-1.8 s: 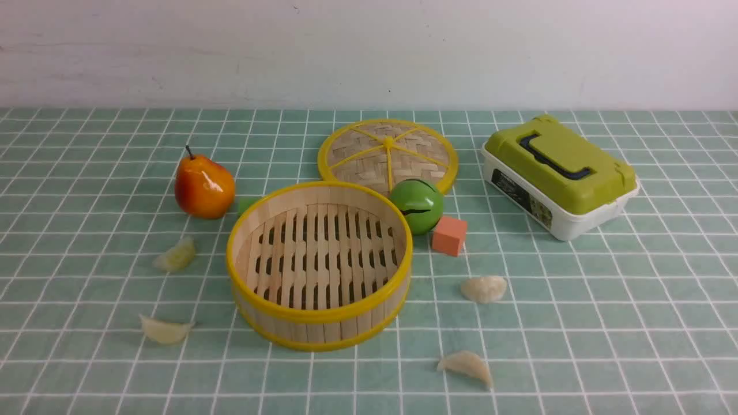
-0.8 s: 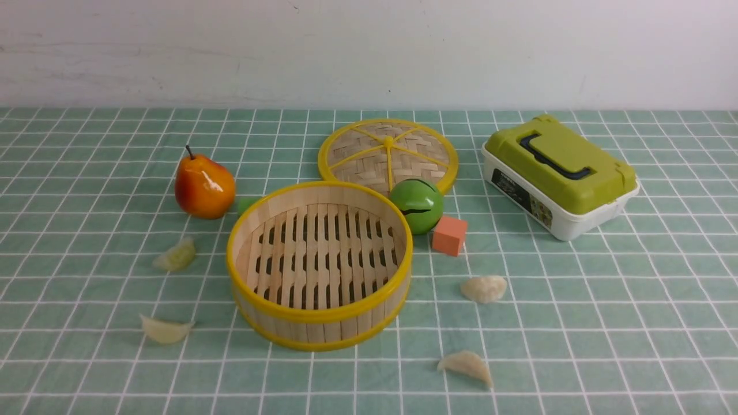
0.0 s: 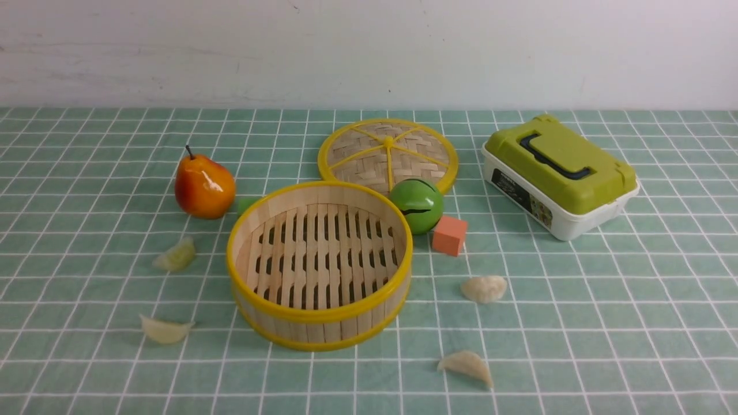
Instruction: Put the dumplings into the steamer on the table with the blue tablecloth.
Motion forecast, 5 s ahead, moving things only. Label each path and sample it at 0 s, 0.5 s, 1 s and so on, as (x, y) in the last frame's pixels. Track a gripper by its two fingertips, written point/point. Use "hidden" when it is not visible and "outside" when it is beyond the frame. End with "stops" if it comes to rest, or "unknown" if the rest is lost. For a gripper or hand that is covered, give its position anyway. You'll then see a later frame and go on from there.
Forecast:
pale green dumpling: (175, 256) (175, 256) (175, 256) (175, 256) (175, 256) (184, 256) (240, 249) (296, 242) (307, 240) stops
robot's left gripper: outside outside outside (74, 283)/(74, 283) (160, 231)/(185, 230) (171, 255)/(188, 257) (242, 176)/(258, 170) (296, 240)/(321, 231) (166, 193)/(192, 192) (171, 312)/(171, 312) (148, 254)/(149, 254)
robot's right gripper: outside outside outside outside (662, 413)/(664, 412) (662, 413)/(663, 412) (662, 406)/(664, 405) (662, 406)/(664, 405) (659, 410)/(662, 408) stops

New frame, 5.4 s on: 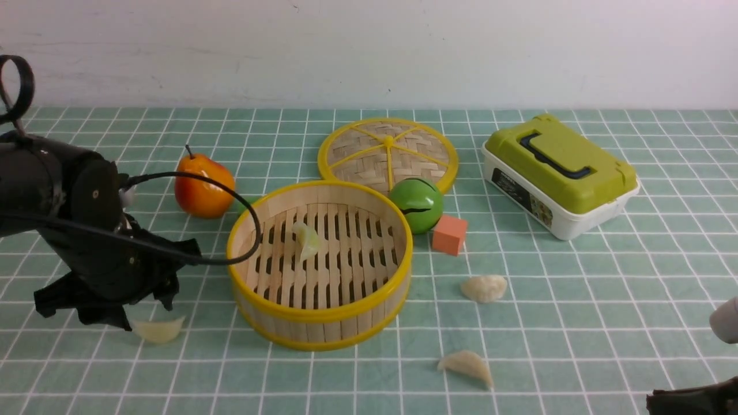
pale green dumpling: (158, 330) (166, 329) (187, 306) (309, 221) (345, 240) (347, 237) (348, 235) (348, 235) (348, 235) hidden (348, 235)
white crescent dumpling: (467, 367) (467, 367) (467, 367) (467, 367) (467, 367) (467, 367) (465, 368) (441, 348) (344, 271) (306, 289) (304, 287)
robot's left gripper: (127, 316)/(166, 302) (139, 327)/(178, 317) (146, 299)/(163, 297) (317, 201)/(331, 201) (342, 230)/(356, 235) (291, 129)/(331, 137) (124, 194)/(142, 197) outside outside outside outside
robot's right gripper: (653, 410)/(658, 408) (651, 410)/(656, 408) (650, 410)/(657, 407) (650, 410)/(657, 407) (649, 410)/(656, 407) (604, 412)/(631, 399) (473, 366)/(490, 338) (450, 374)/(461, 361) (306, 269)/(322, 262) (293, 286)/(322, 277) (441, 232)/(477, 221)

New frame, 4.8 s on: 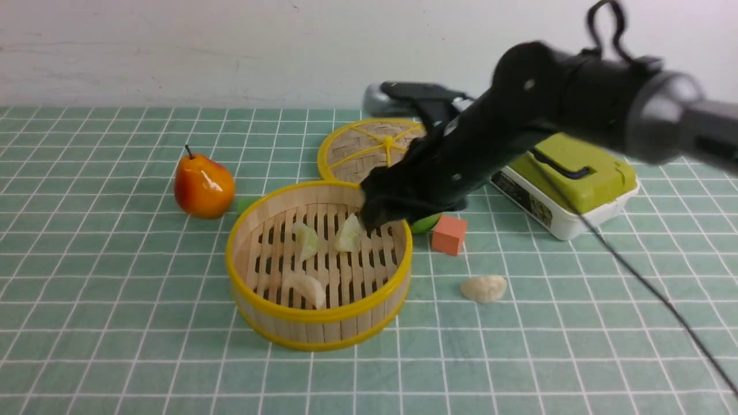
plump white dumpling: (484, 288) (484, 289) (472, 279) (419, 256) (347, 275) stops
robot's right gripper: (359, 225)/(397, 219) (475, 275)/(500, 253) (479, 308)/(486, 294) (369, 234)/(385, 230) (323, 269)/(350, 264) (446, 91)/(450, 90) (690, 215)/(691, 214) outside outside outside outside

